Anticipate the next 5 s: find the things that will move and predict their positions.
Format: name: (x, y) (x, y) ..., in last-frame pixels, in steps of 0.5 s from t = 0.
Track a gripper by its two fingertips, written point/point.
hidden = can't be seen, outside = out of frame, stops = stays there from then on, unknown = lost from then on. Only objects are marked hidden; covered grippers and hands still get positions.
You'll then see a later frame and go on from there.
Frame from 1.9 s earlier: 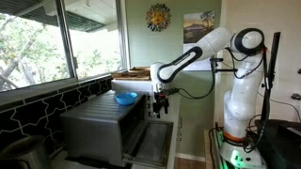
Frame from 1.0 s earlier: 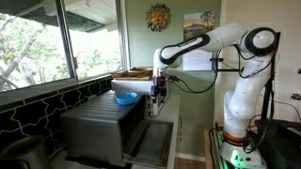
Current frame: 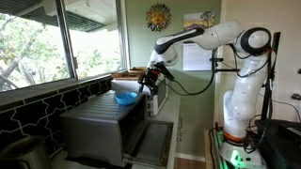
blue bowl: (126, 98) (126, 98) (126, 98) (127, 98) (128, 97) (129, 96) (126, 93) (123, 88) (120, 83) (119, 84) (118, 86)
gripper: (151, 100)/(141, 93) (141, 100)/(131, 91) (139, 100)/(132, 93) (138, 99)/(135, 97) (138, 97)/(137, 97) (137, 89)/(136, 89) (132, 85)/(132, 86) (128, 78)/(128, 79) (125, 72)/(125, 73) (125, 72)/(125, 73) (122, 76)/(122, 77)

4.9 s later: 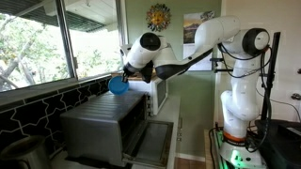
blue bowl: (119, 85) (118, 87) (118, 89) (117, 91) stops
gripper: (123, 76)/(123, 76) (120, 79)/(119, 80) (119, 80)/(119, 81) (122, 82)/(122, 83) (124, 81)/(124, 88) (124, 79)/(125, 91) (131, 73)/(128, 85) (132, 73)/(126, 82) (131, 81)/(122, 87) (131, 83)/(121, 87) (127, 87)/(121, 88)

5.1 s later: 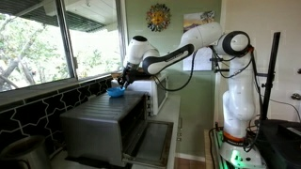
blue bowl: (116, 92) (116, 93) (115, 92) (120, 91) (125, 87) (122, 91) (117, 92) hidden hidden hidden hidden
gripper: (126, 87)/(121, 88) (125, 88)/(122, 88) (126, 88)/(123, 89) (126, 83)/(125, 83) (128, 76)/(127, 76) (122, 79)/(122, 79) (114, 80)/(114, 81) (107, 80)/(107, 81) (104, 77)/(104, 77) (109, 80)/(110, 80) (120, 85)/(120, 86)

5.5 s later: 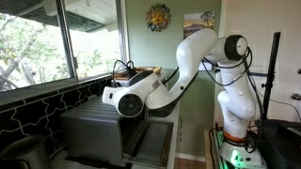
gripper: (121, 89)/(124, 94) (120, 85)/(127, 97) (125, 87)/(131, 100) (128, 88)/(132, 101) (128, 91)/(129, 103) (132, 83)/(128, 91) (135, 81)/(129, 87) (134, 82)/(125, 82) (136, 87)/(126, 83) (141, 86)/(131, 76) (150, 93)/(141, 82)

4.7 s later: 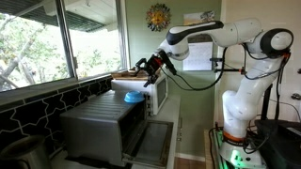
gripper: (144, 87)/(135, 77) (151, 97)/(143, 86) (151, 101)/(144, 90) (148, 103)/(141, 90) (145, 105)/(138, 92) (142, 103)/(137, 90) (140, 102)/(136, 92) (141, 102)/(137, 93) (142, 103)/(137, 91) (141, 101)/(137, 93) (137, 91)/(137, 90)

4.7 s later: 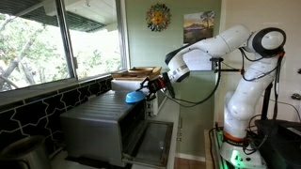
blue bowl: (135, 97) (140, 94) (147, 94) (152, 95) (151, 93) (148, 96) (146, 102) (145, 108) (144, 113) (142, 114) (140, 115)
gripper: (139, 98)/(136, 92) (137, 90)/(137, 89) (143, 88)/(142, 88) (148, 89)/(148, 89) (148, 85)/(148, 85) (145, 89)/(145, 89) (144, 98)/(144, 98) (144, 105)/(144, 105) (140, 104)/(140, 104) (139, 104)/(139, 103) (139, 110)/(139, 105)

